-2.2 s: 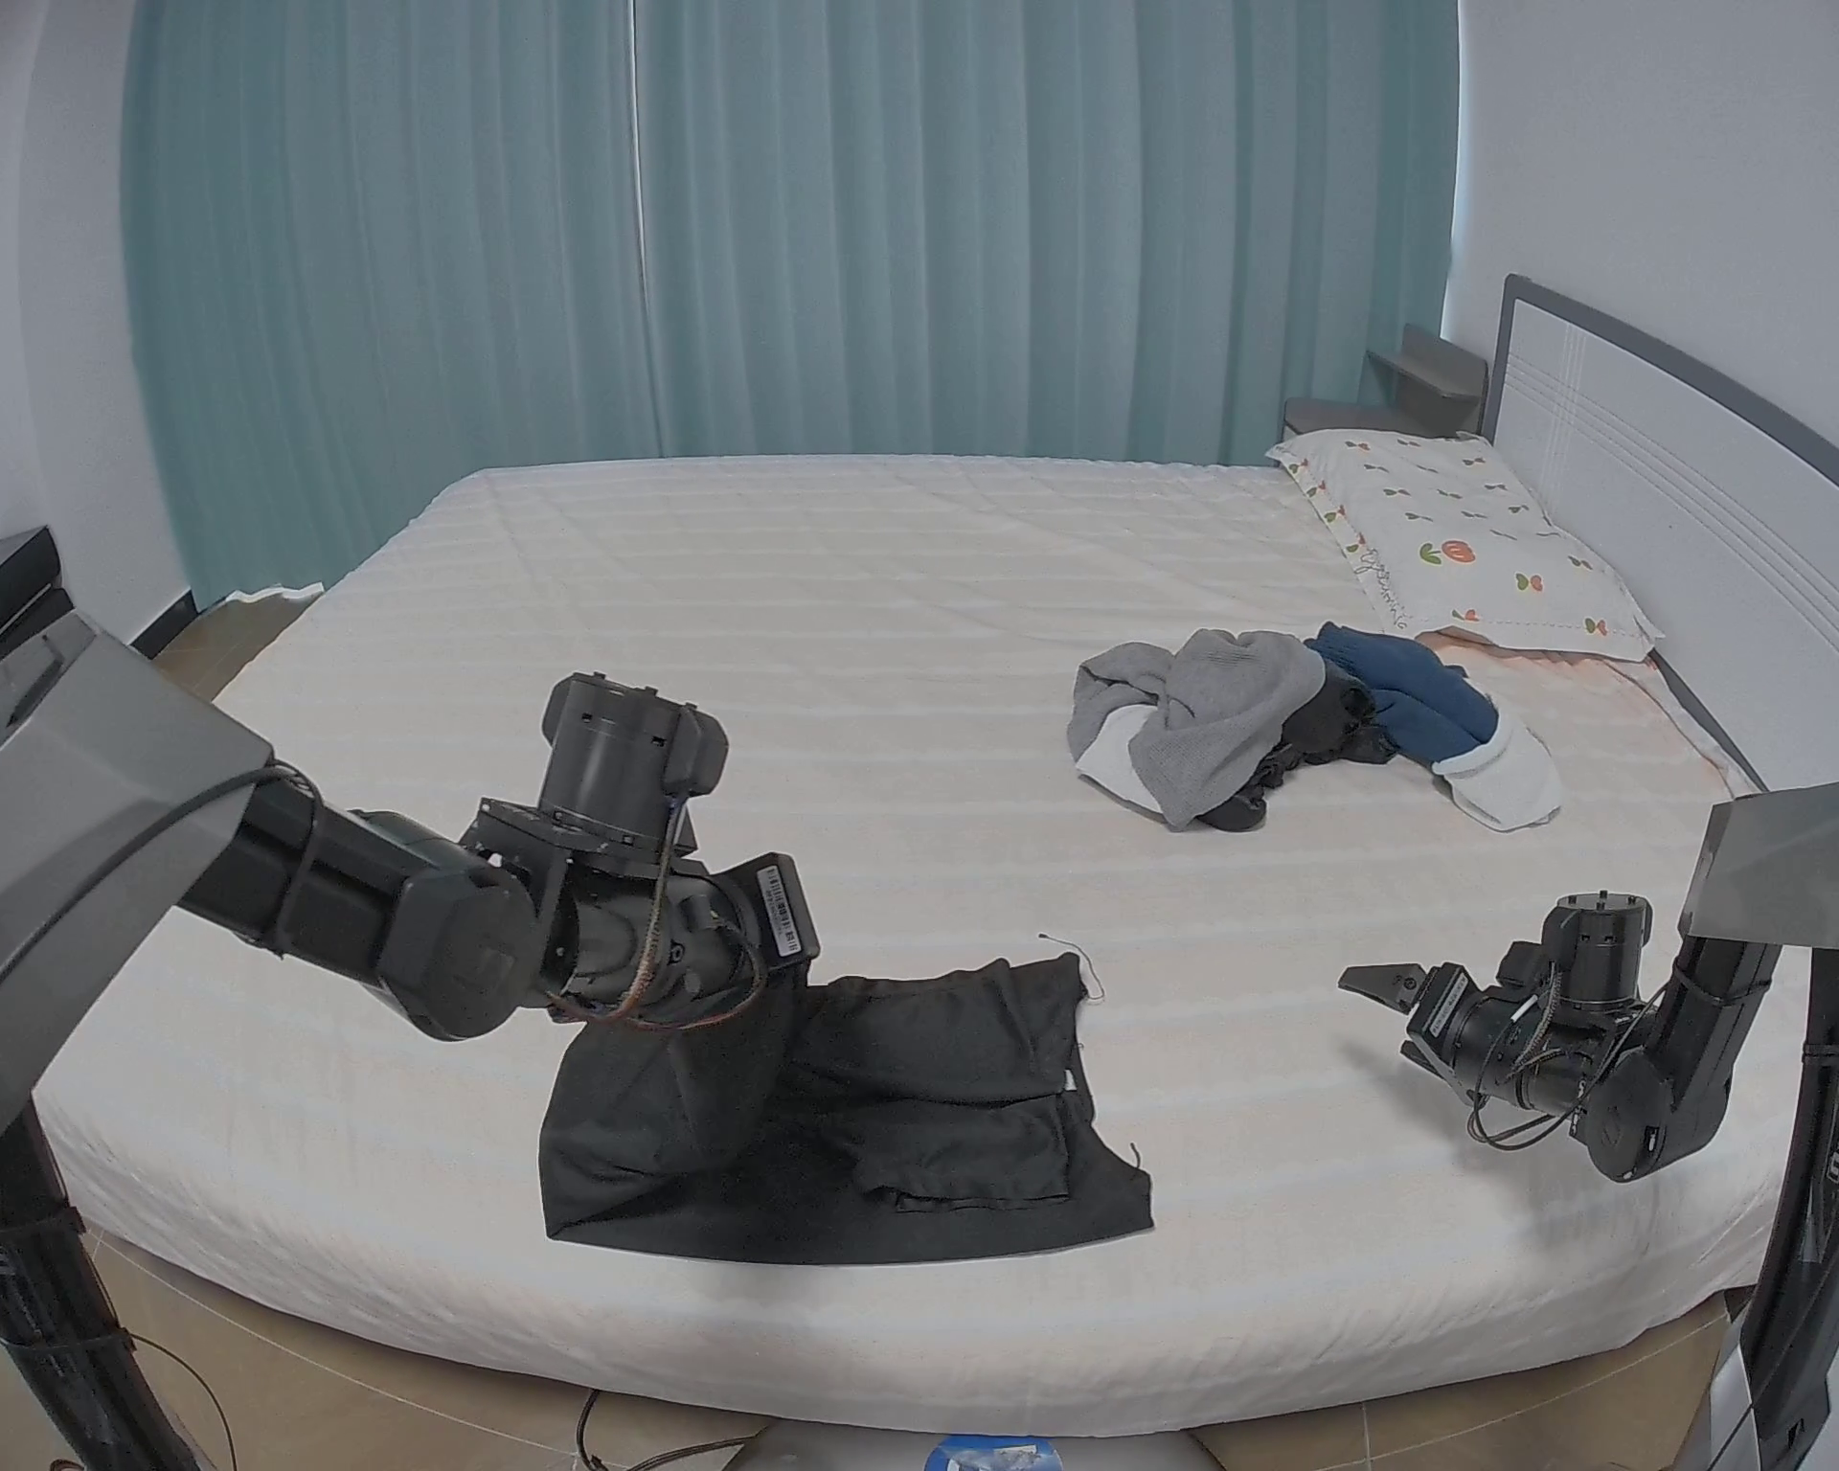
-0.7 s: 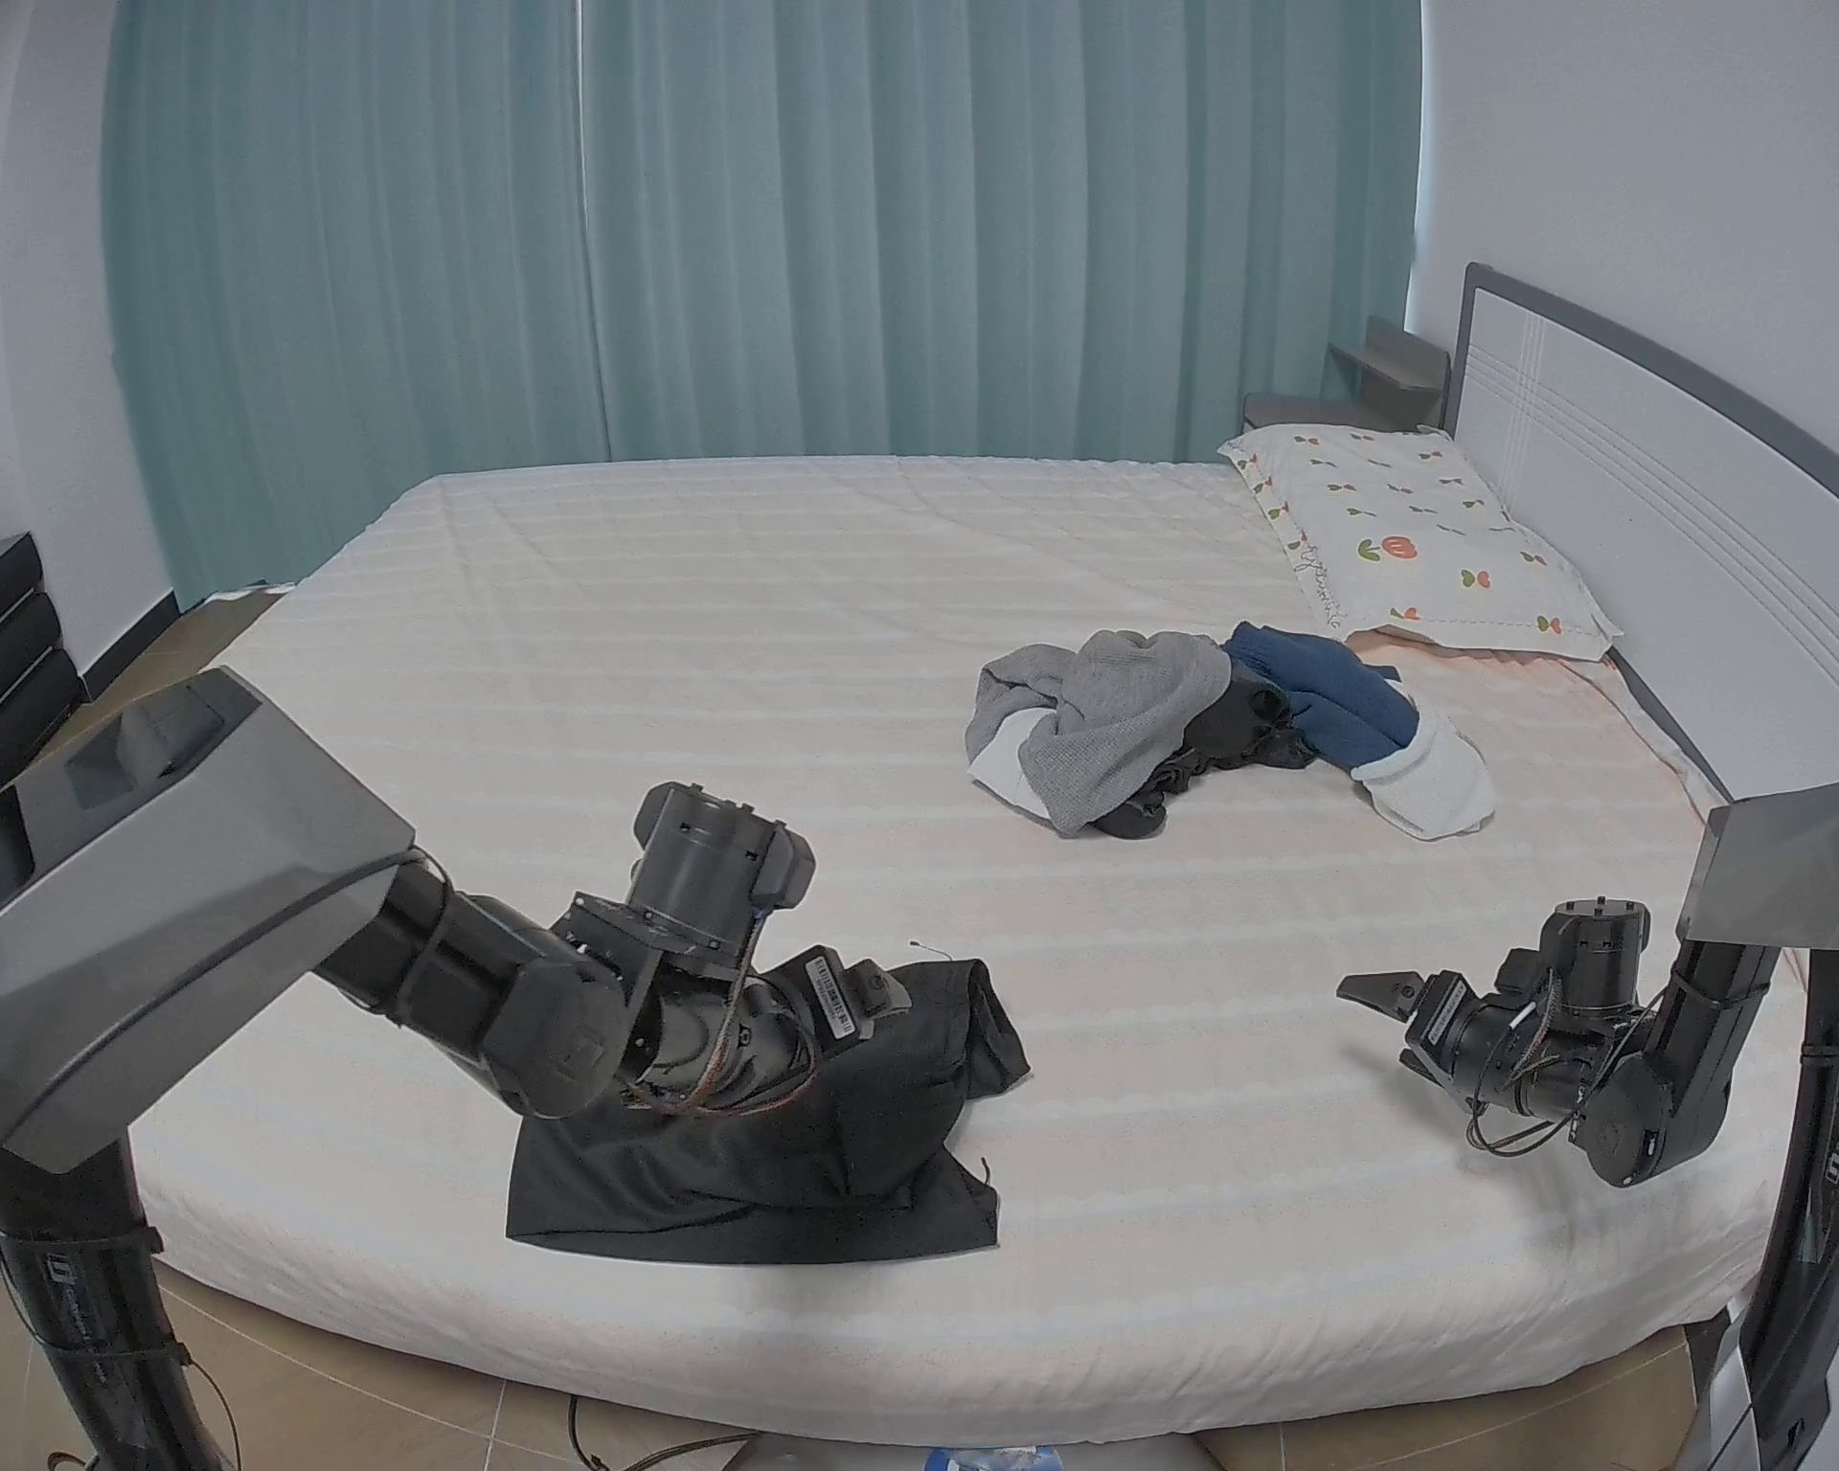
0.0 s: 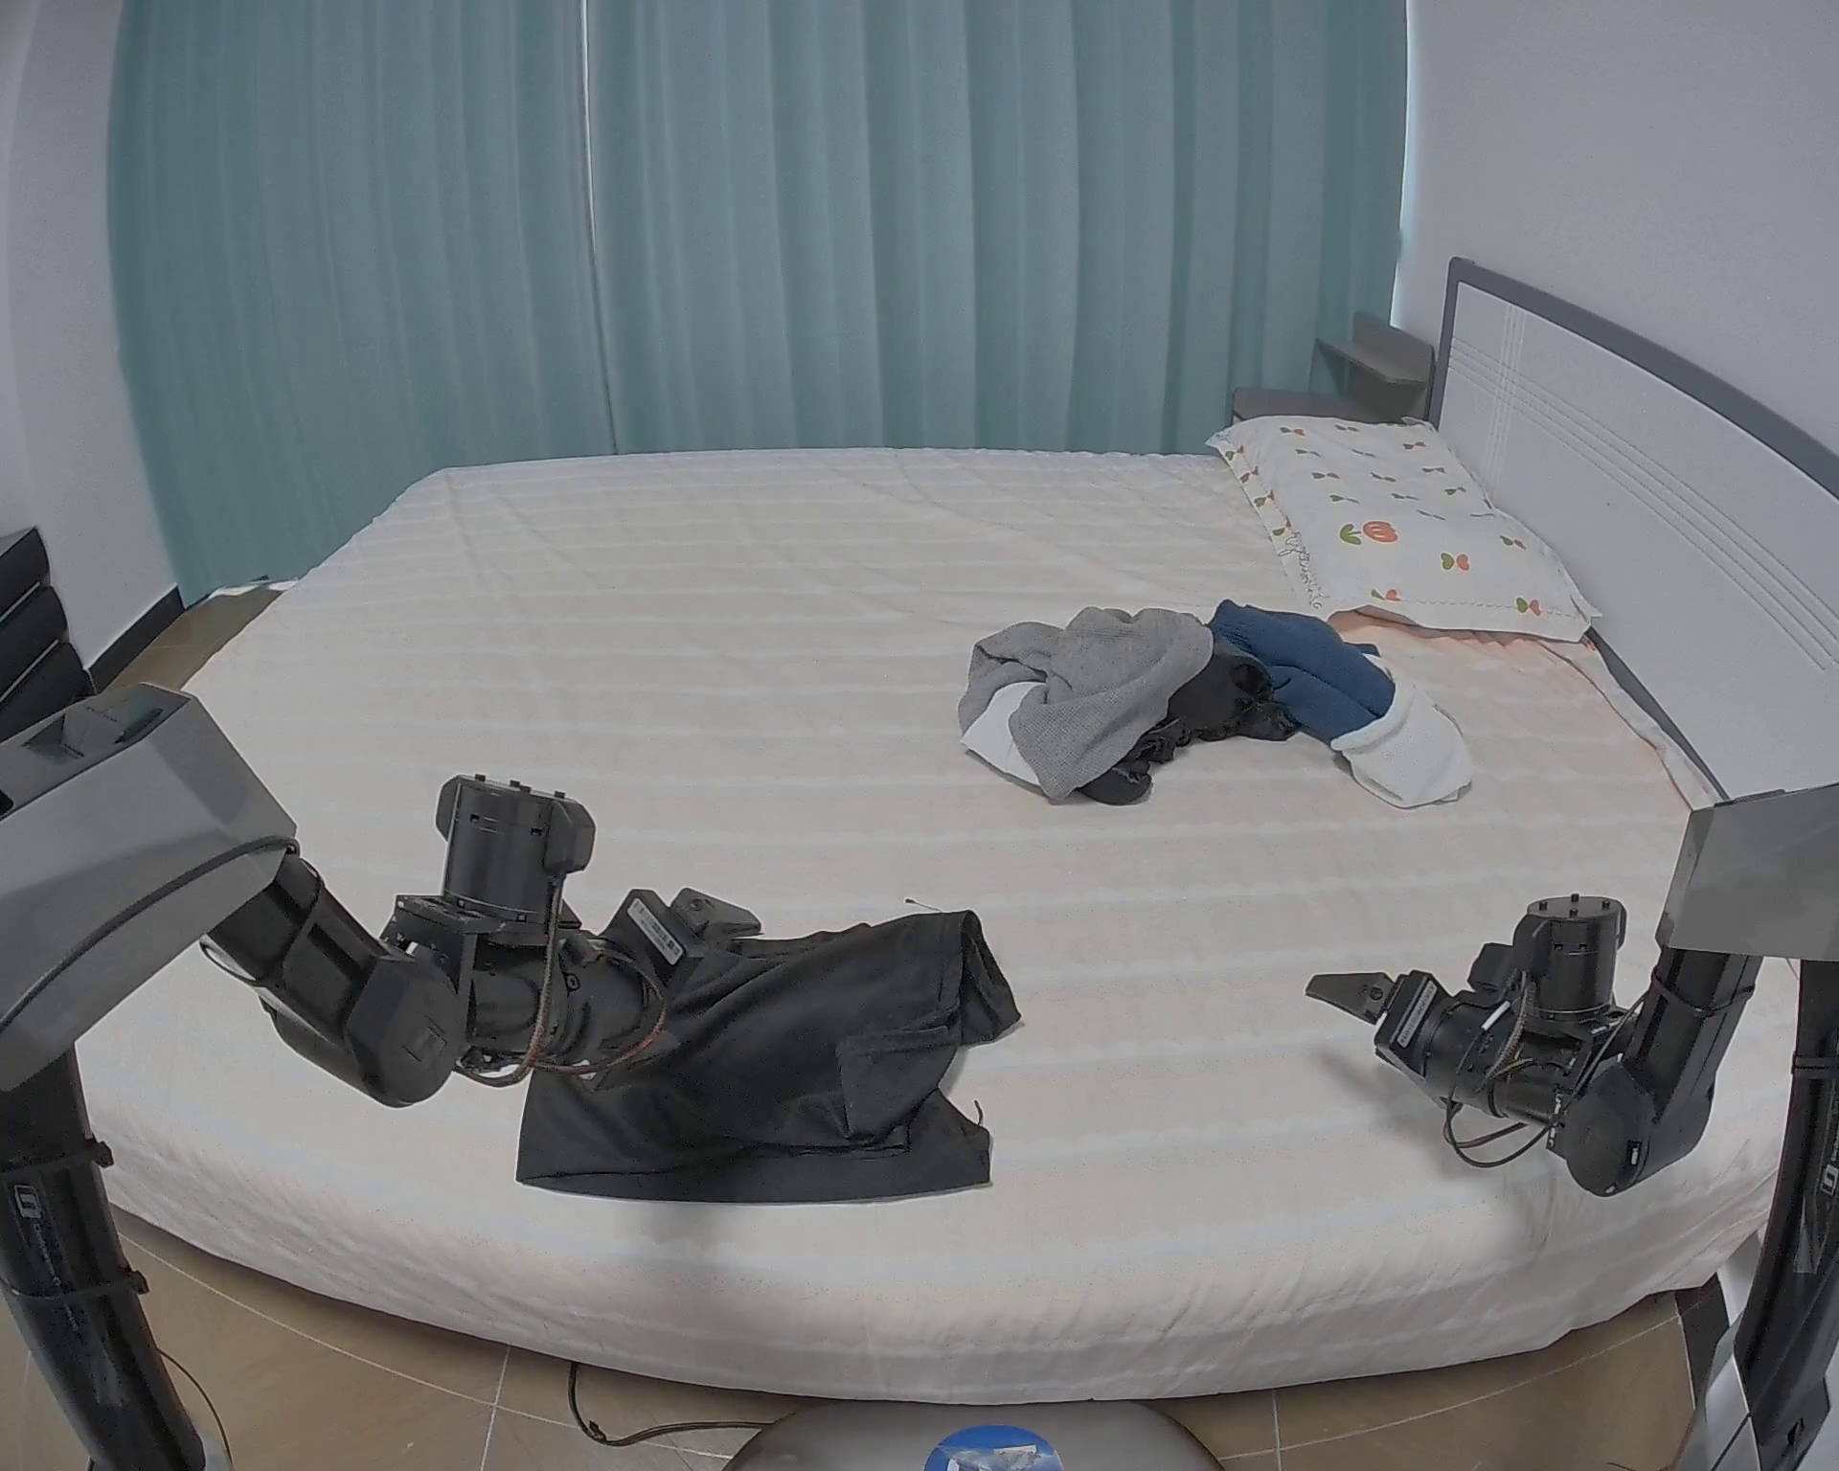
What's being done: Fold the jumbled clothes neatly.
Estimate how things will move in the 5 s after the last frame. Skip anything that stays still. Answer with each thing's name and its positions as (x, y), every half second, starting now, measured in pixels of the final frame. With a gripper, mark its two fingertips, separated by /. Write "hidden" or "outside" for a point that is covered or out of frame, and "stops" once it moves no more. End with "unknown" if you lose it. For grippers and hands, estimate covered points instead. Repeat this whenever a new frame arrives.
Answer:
black trousers: (776, 1069) (867, 1071) (960, 1078) (1054, 1086) (1054, 1086) (1054, 1084) (1057, 1083) (1065, 1084) (1073, 1094) (1078, 1114) (1080, 1126)
robot's left gripper: (667, 1037)/(746, 927) (619, 1026)/(683, 916) (604, 1048)/(665, 940) stops
robot's right gripper: (1314, 973)/(1380, 1036) (1170, 975)/(1270, 1026) (1093, 989)/(1220, 1008) (1141, 1036)/(1274, 1033) (1254, 1122)/(1384, 1110) (1282, 1110)/(1397, 1120) (1243, 1063)/(1334, 1098) (1313, 1129)/(1318, 1131) (1309, 1138)/(1347, 1146) (1261, 983)/(1342, 1050) (1235, 948)/(1303, 1017)

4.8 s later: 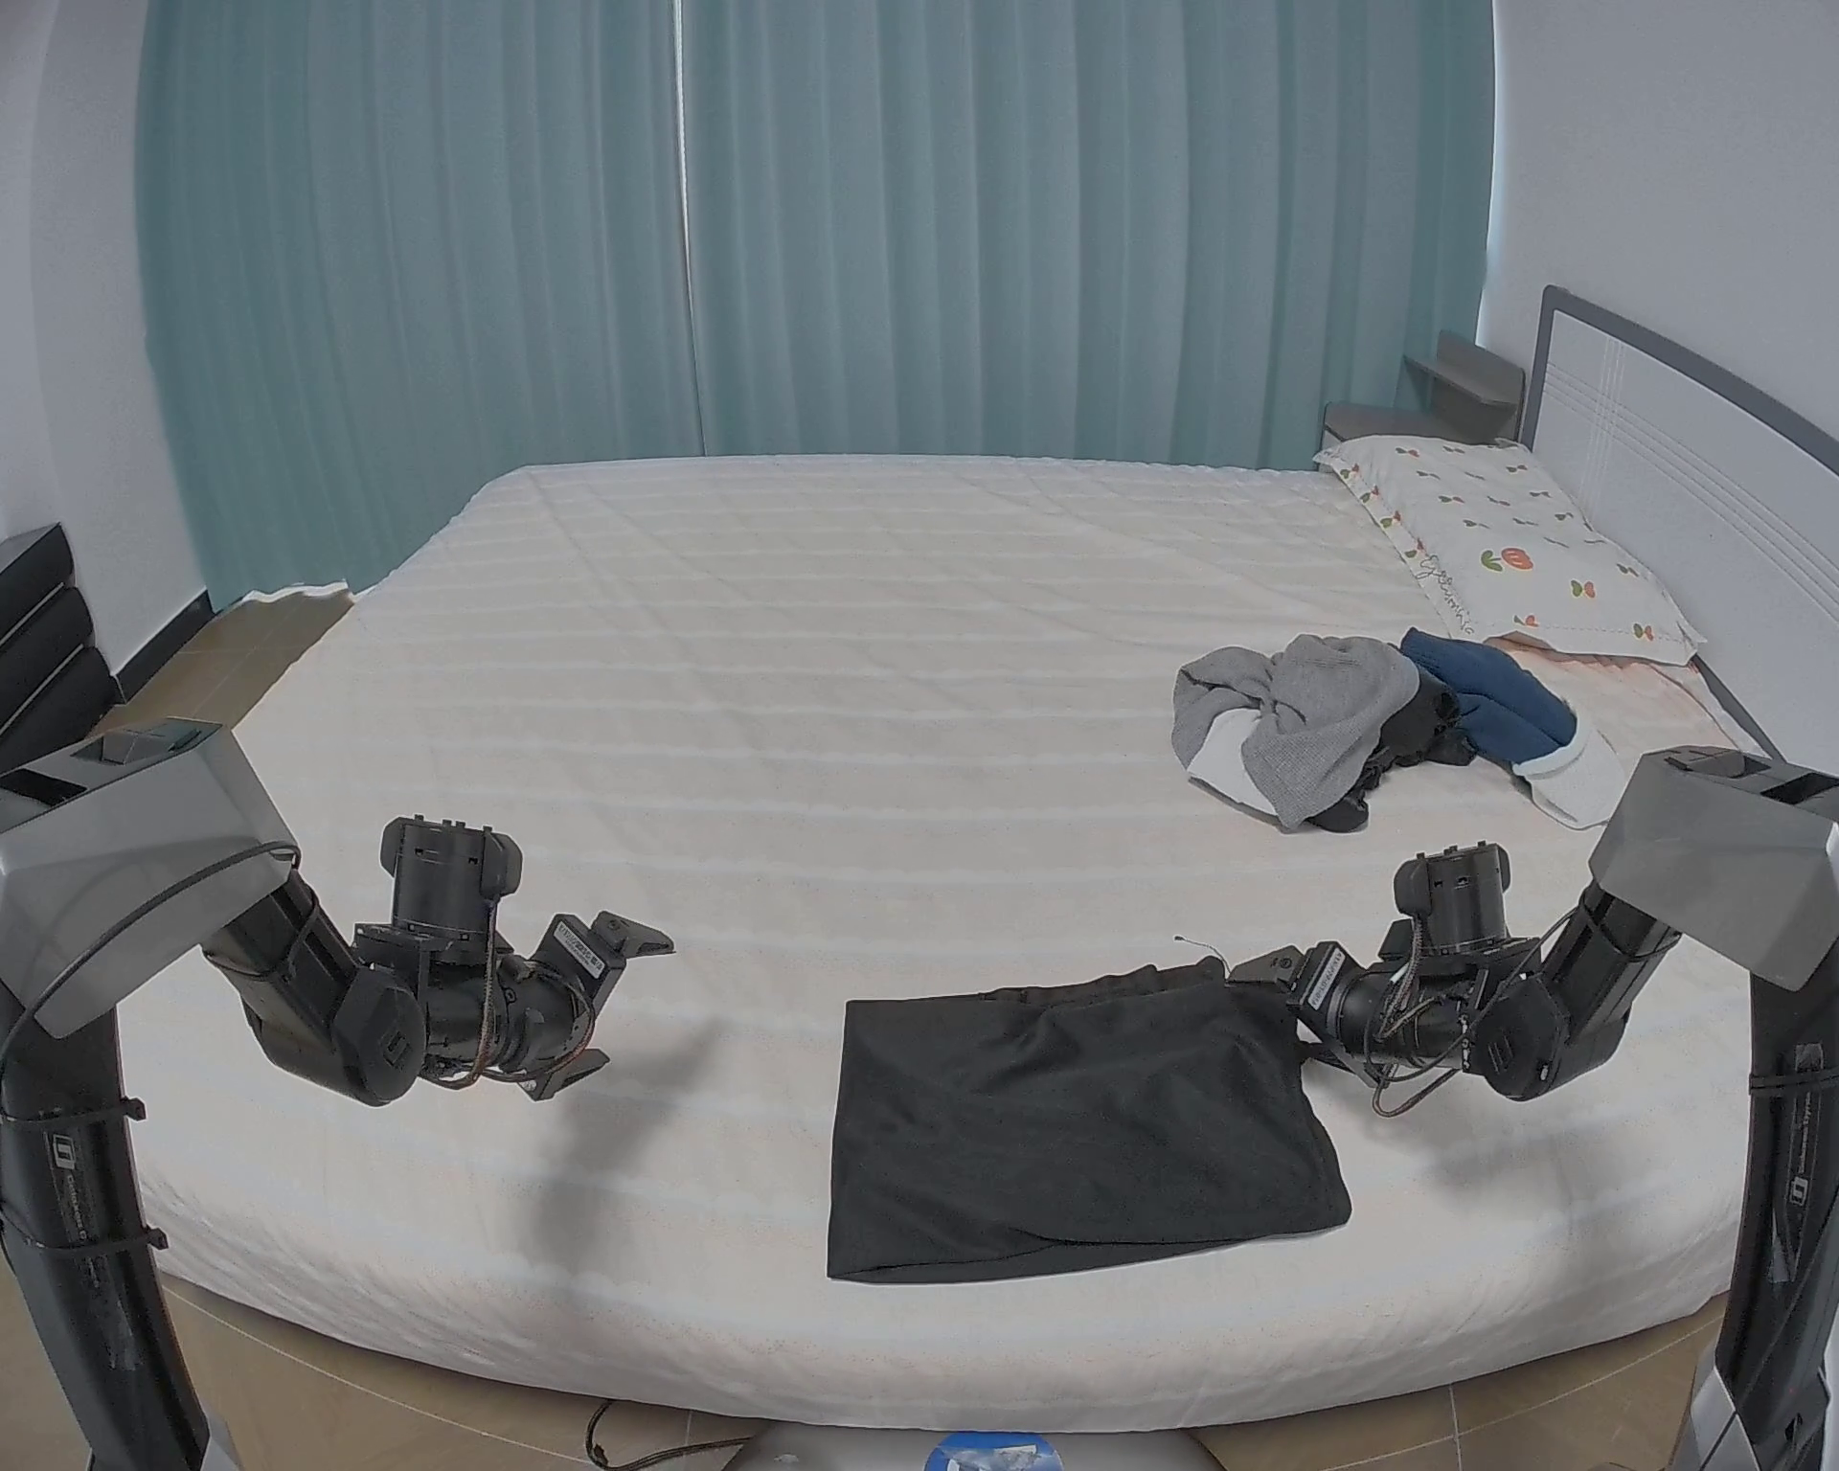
robot's left gripper: (603, 1054)/(666, 948) (602, 1055)/(665, 949) (604, 1052)/(667, 946) (689, 1055)/(777, 965) (798, 1048)/(898, 976) (818, 1045)/(917, 977) (860, 1017)/(869, 1011) (839, 1009)/(845, 1005) (839, 1011)/(845, 1008) (796, 1042)/(893, 975) (767, 1056)/(861, 977)
robot's right gripper: (1238, 964)/(1313, 1035) (1276, 986)/(1281, 991) (1296, 979)/(1300, 983) (1281, 986)/(1284, 991) (1287, 985)/(1290, 989) (1290, 976)/(1294, 980) (1295, 967)/(1298, 971) (1304, 956)/(1308, 960) (1293, 953)/(1296, 957) (1264, 917)/(1323, 986) (1277, 1030)/(1348, 1079)

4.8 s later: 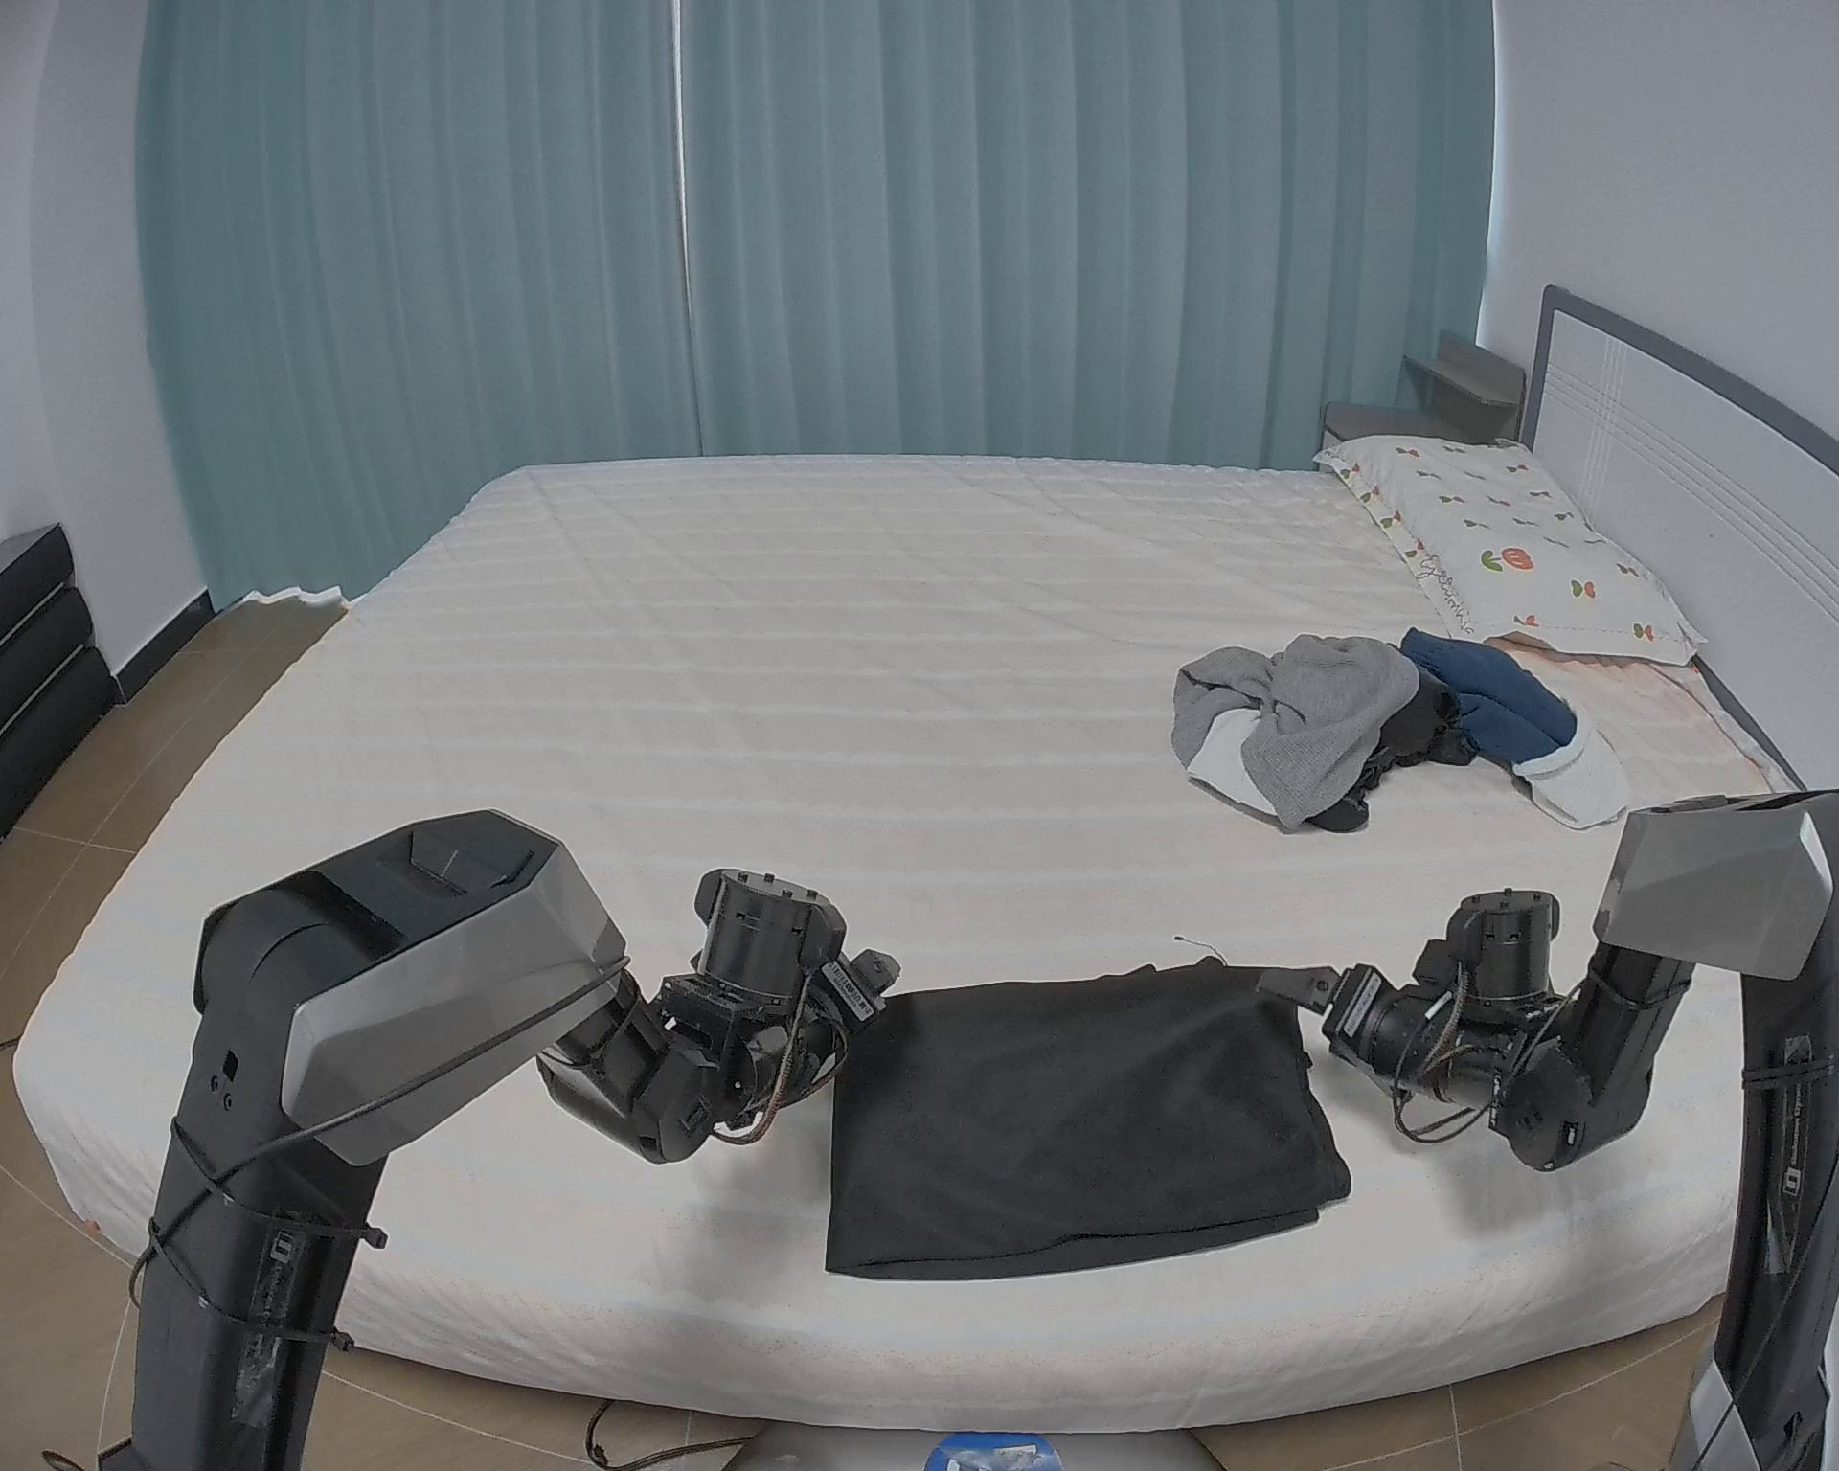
black trousers: (1080, 1123) (1080, 1123) (1080, 1123) (1080, 1123) (1084, 1123) (1086, 1123) (1086, 1123) (1086, 1120) (1084, 1104) (1082, 1087) (1080, 1077)
robot's left gripper: (791, 1045)/(887, 970) (728, 1056)/(819, 972) (707, 1042)/(794, 955) (708, 1041)/(794, 954) (707, 1042)/(794, 955) (707, 1043)/(794, 957) (740, 1077)/(834, 997) (767, 1105)/(873, 1037) (795, 1089)/(903, 1023) (820, 1087)/(931, 1030) (836, 1089)/(943, 1035)
robot's right gripper: (1270, 965)/(1336, 1029) (1286, 1085)/(1364, 1117) (1290, 1149)/(1348, 1157) (1327, 1165)/(1331, 1165) (1339, 1171)/(1344, 1171) (1337, 1173)/(1346, 1173) (1309, 1091)/(1385, 1122) (1332, 1007)/(1378, 1078) stops

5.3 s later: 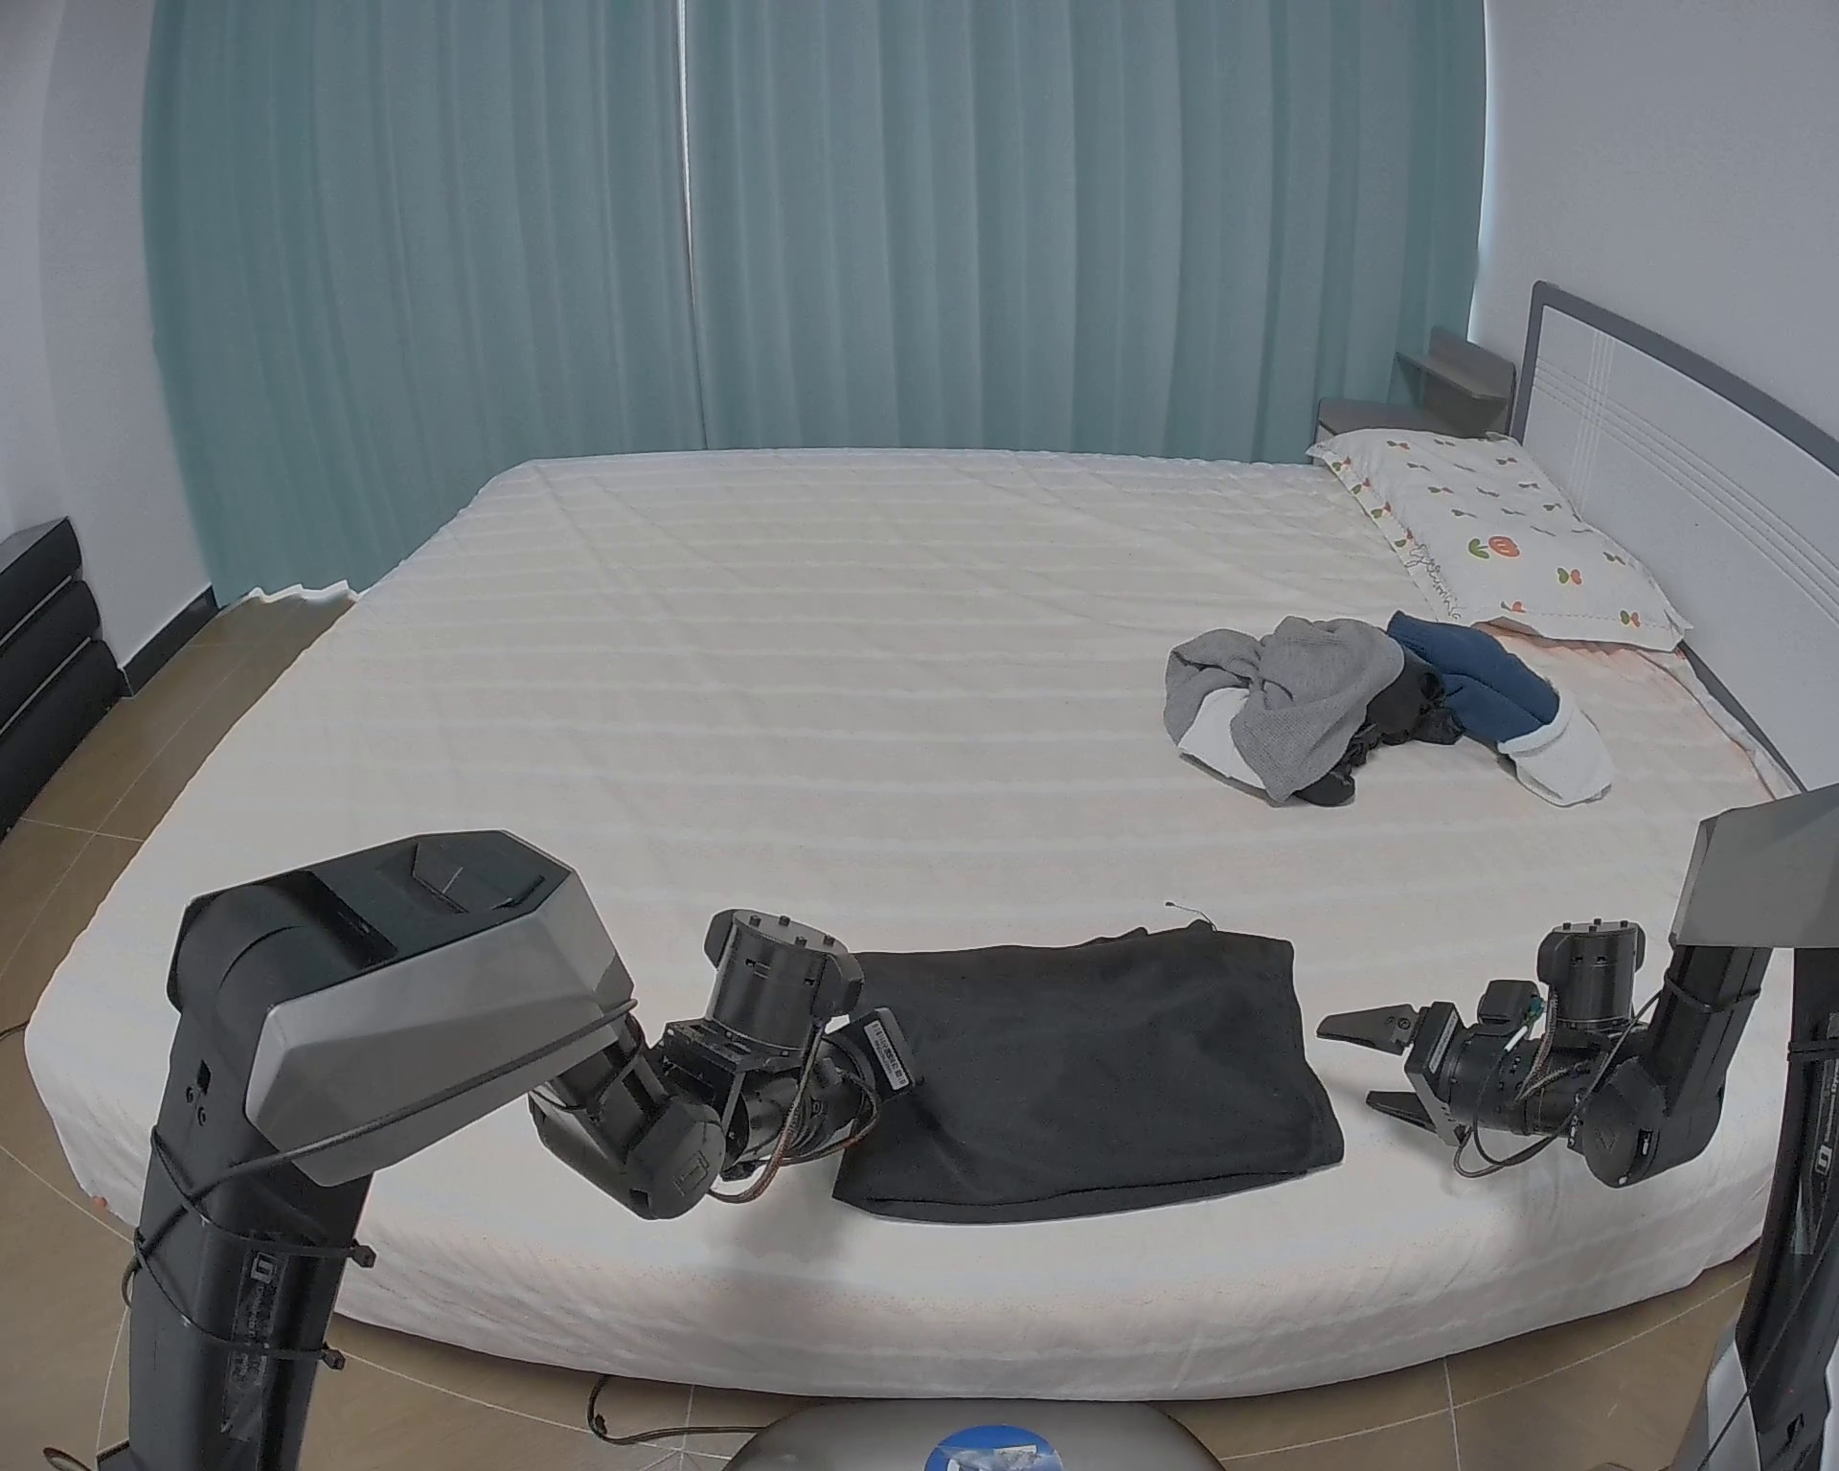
black trousers: (1080, 1077) (1077, 1077) (1078, 1077) (1082, 1081) (1077, 1088) (1068, 1095) (1064, 1100) (1057, 1112) stops
robot's left gripper: (885, 1065)/(894, 1060) (876, 1063)/(883, 1060) (868, 1062)/(875, 1059) (859, 1066)/(866, 1062) (845, 1075)/(853, 1071) (836, 1080)/(843, 1076) (833, 1079)/(840, 1075) (822, 1091)/(859, 1070) (807, 1047)/(910, 973) (839, 1034)/(914, 987) (835, 1001)/(841, 997)
robot's right gripper: (1326, 1015)/(1373, 1084) (1326, 1015)/(1373, 1084) (1325, 1016)/(1373, 1085) (1316, 1015)/(1369, 1081) (1286, 1019)/(1343, 1083) (1262, 1012)/(1320, 1077) (1261, 1011)/(1319, 1075) (1265, 1005)/(1324, 1069) (1267, 1003)/(1325, 1068) (1265, 995)/(1323, 1060) (1276, 989)/(1333, 1055)

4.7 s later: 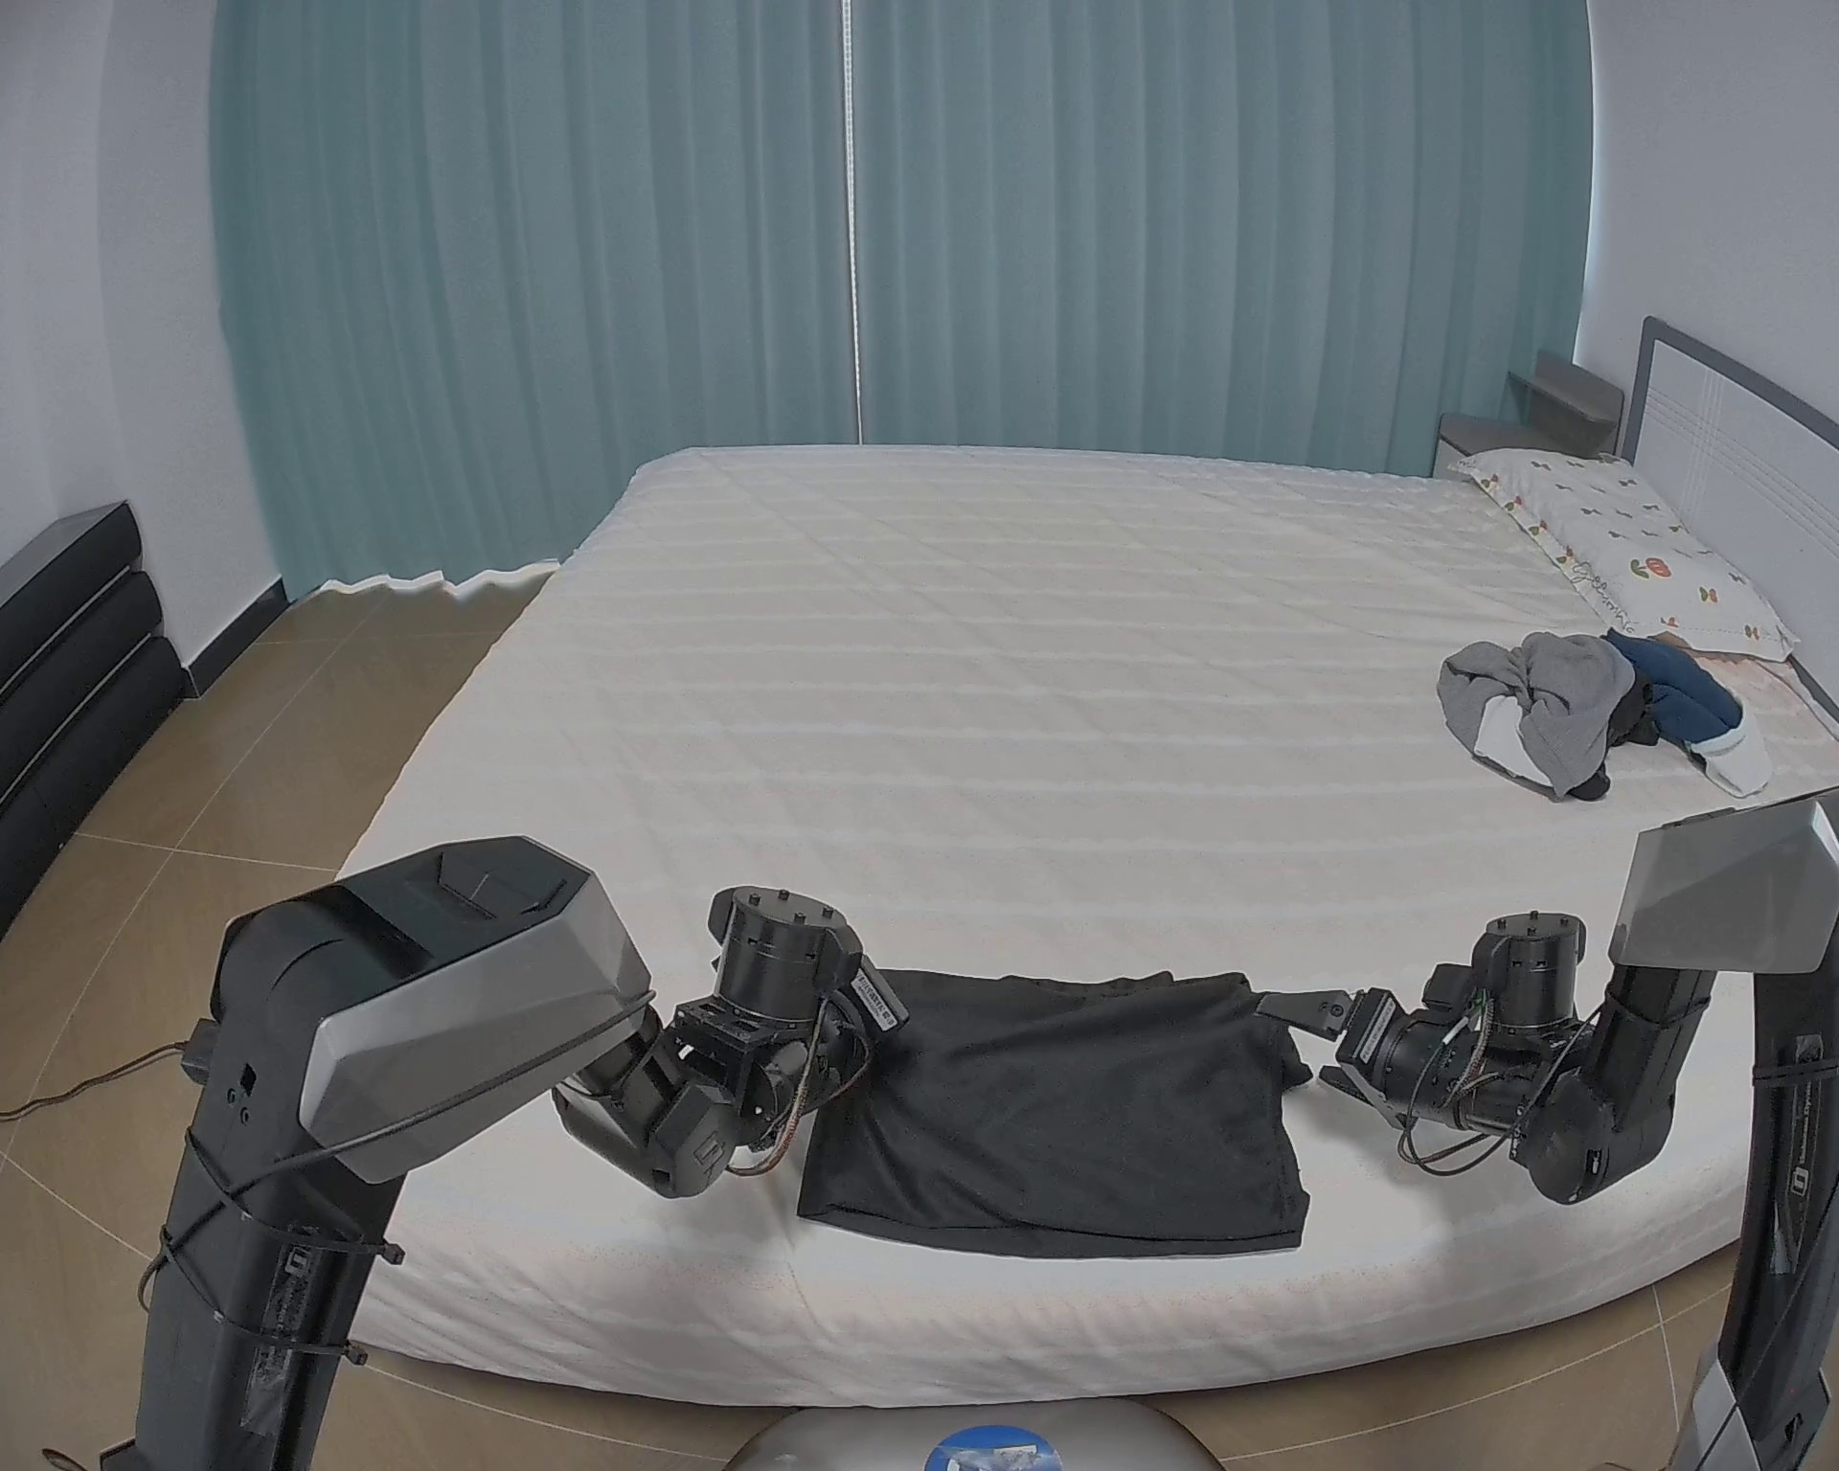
robot's left gripper: (855, 1002)/(864, 996) (826, 1007)/(832, 1003) (766, 1055)/(858, 987) (674, 942)/(784, 872) (502, 833)/(642, 779) (242, 820)/(384, 771) outside/(85, 913) outside outside outside/(50, 1174) outside/(103, 1204)
robot's right gripper: (1268, 993)/(1326, 1059) (1288, 984)/(1343, 1052) (1317, 943)/(1374, 1010) (1389, 913)/(1458, 976) (1542, 843)/(1621, 889) (1674, 1005)/(1752, 1013) (1740, 1178)/(1822, 1100) (1771, 1244)/outside outside (1799, 1305)/outside (1781, 1209)/outside

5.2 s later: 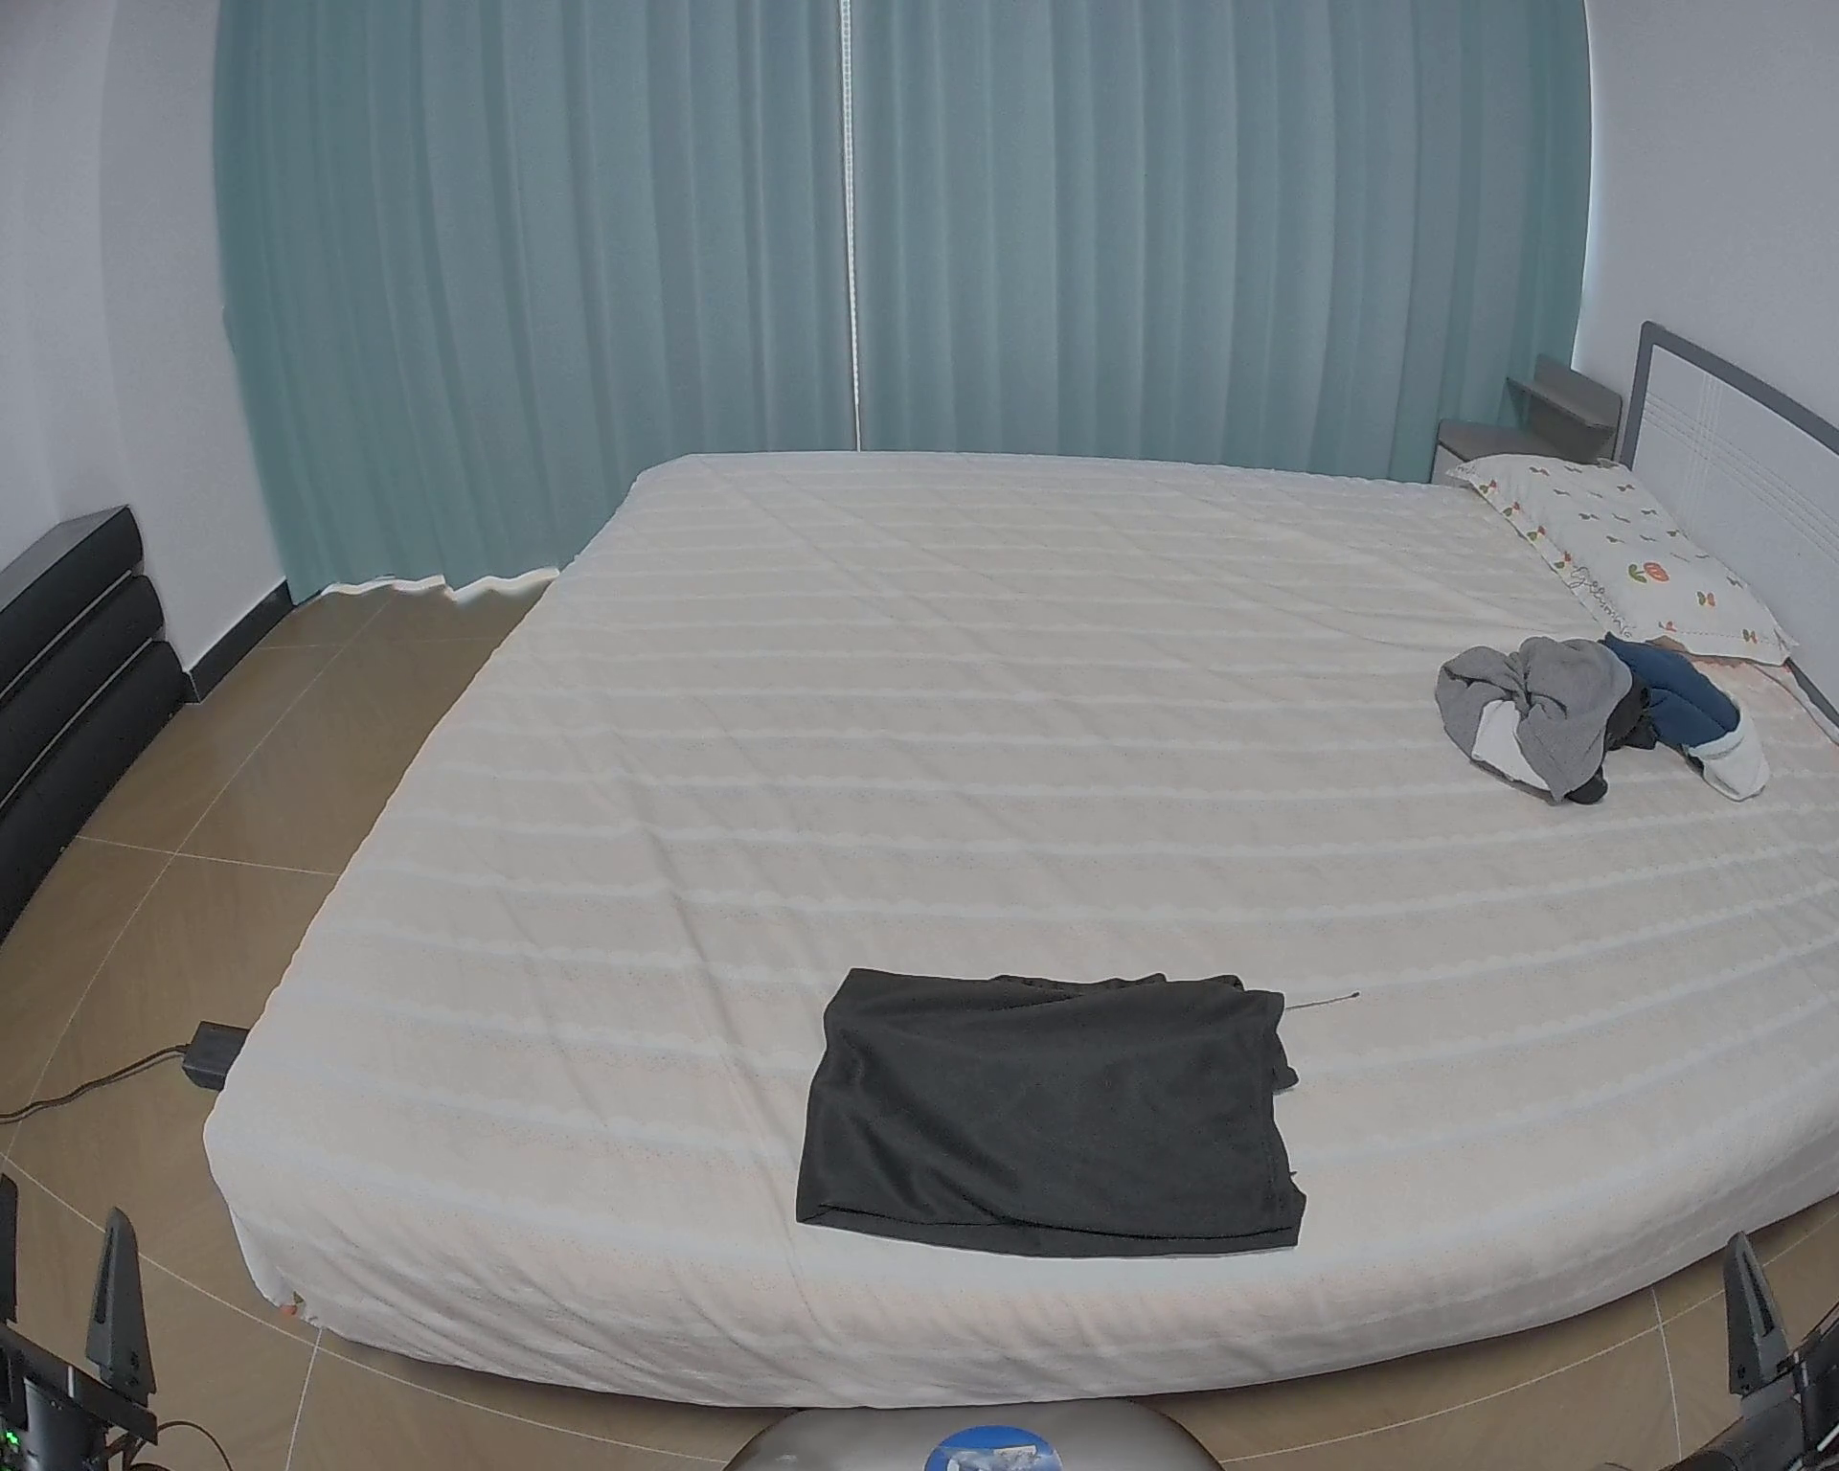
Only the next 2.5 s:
robot's left gripper: (14, 1180)/(120, 1215) (72, 1207)/(191, 1272) (84, 1224)/(209, 1288) stops
robot's right gripper: (1754, 1217)/outside (1714, 1251)/(1814, 1185) stops

